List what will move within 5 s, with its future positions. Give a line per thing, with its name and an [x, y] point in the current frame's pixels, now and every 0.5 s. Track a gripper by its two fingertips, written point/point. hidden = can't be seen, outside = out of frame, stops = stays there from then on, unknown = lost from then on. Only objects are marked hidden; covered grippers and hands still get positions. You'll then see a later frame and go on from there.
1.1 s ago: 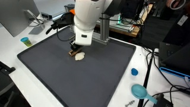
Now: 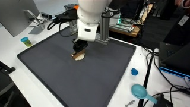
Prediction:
wooden dough roller: [78, 53] [83, 56] [87, 59] [87, 57] [82, 54] [82, 54] [81, 53] [79, 52] [77, 50] [77, 41] [81, 26]
gripper: [79, 47]/[84, 43] [84, 49]/[88, 45] [89, 52]/[94, 48] [87, 48]/[92, 44] [81, 45]/[87, 42] [83, 47]/[89, 43] [83, 48]/[88, 44] [80, 48]/[86, 44] [78, 47]/[83, 44] [70, 33]/[77, 31] [76, 6]/[84, 7]

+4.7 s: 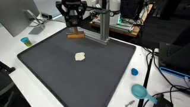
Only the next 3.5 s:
wooden dough roller: [76, 33] [86, 20] [88, 20] [90, 19] [91, 19] [93, 18] [94, 19] [94, 20]
gripper: [70, 20]/[78, 20] outside outside/[92, 1] [89, 2]/[95, 3] [87, 5]/[91, 6] outside [92, 0]/[99, 2] outside/[102, 1]

